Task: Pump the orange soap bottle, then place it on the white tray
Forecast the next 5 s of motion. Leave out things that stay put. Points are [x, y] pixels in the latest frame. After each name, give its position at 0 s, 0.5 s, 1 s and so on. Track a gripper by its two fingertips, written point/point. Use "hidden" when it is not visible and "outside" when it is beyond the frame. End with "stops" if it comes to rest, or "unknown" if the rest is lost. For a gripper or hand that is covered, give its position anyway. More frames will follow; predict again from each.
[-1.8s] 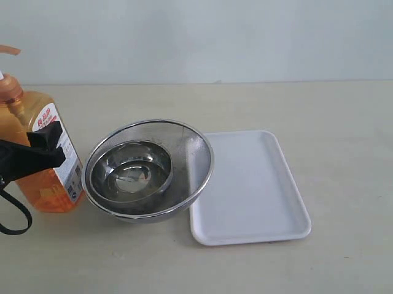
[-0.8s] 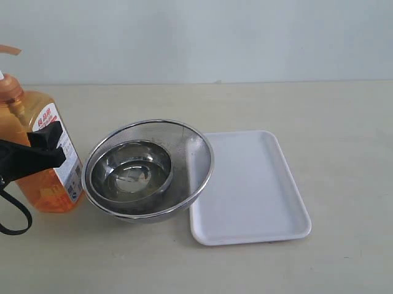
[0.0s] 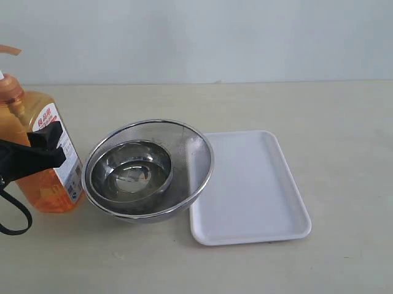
orange soap pump bottle: [36, 141] [36, 141] [36, 141] [36, 141] [36, 141] [36, 141] [36, 141] [37, 141] [37, 141] [37, 134] [32, 103]
robot's left gripper: [16, 125]/[56, 125] [16, 125]/[56, 125] [16, 125]/[56, 125] [16, 125]/[56, 125] [16, 125]/[56, 124] [16, 125]/[56, 124] [16, 124]/[57, 125] [13, 128]/[65, 127] [14, 132]/[65, 131] [22, 128]/[62, 128] [6, 87]/[50, 89]

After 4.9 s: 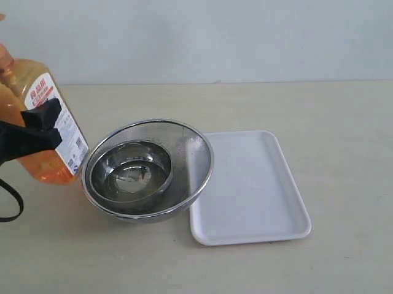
orange soap pump bottle: [34, 112] [36, 67] [71, 27] [162, 10] [256, 61] [261, 106] [263, 133] [261, 133] [259, 134] stops
robot's left gripper: [13, 97]/[55, 99] [2, 42]/[49, 46] outside outside [250, 46]/[287, 61] [253, 109]/[285, 126] [253, 116]/[286, 136] [250, 103]/[286, 124] [243, 100]/[280, 120] [239, 96]/[288, 124] [230, 107]/[279, 135]

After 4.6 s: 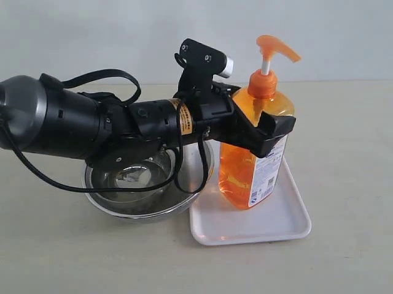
robot's left gripper: [239, 97]/[288, 125] [228, 110]/[276, 137] [225, 116]/[276, 135] [227, 121]/[280, 124] [231, 123]/[284, 131] [220, 113]/[273, 129] [198, 90]/[257, 105] [142, 107]/[203, 126] [108, 165]/[164, 197] [95, 176]/[147, 217] [62, 180]/[100, 201]

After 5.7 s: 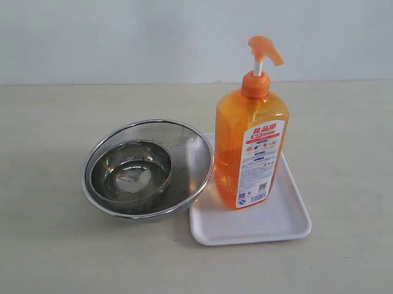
robot's right gripper: outside outside outside outside outside outside outside outside outside outside [347, 82]/[349, 82]

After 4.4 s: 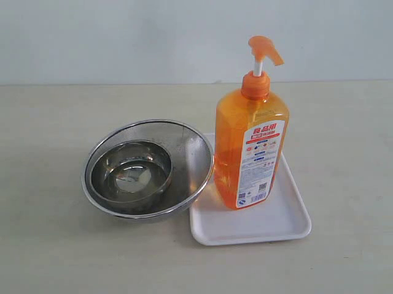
orange soap pump bottle: [251, 136] [251, 136] [251, 136] [251, 136] [251, 136] [250, 136] [250, 135] [251, 135] [255, 136] [258, 136] [261, 136]
robot's right gripper: outside outside [254, 100]/[313, 81] [244, 91]/[295, 75] [236, 93]/[286, 76] [237, 80]/[259, 72] [240, 82]/[263, 71] [241, 82]/[263, 68] [240, 82]/[262, 68] [240, 88]/[259, 71] [254, 82]/[275, 69]

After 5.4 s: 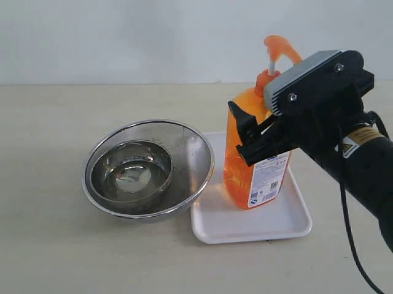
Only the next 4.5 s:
orange soap pump bottle: [262, 135] [262, 135] [262, 135] [262, 135] [261, 135] [261, 133] [270, 132] stops
white rectangular tray: [249, 186] [249, 186] [249, 186] [249, 186] [250, 185] [258, 181] stops
robot's right gripper: [234, 103]/[293, 65] [231, 115]/[295, 89] [231, 137]/[294, 117] [235, 143]/[297, 122] [244, 141]/[292, 124] [251, 145]/[297, 118] [250, 143]/[298, 127] [240, 156]/[301, 136] [239, 172]/[300, 157] [234, 198]/[293, 191]

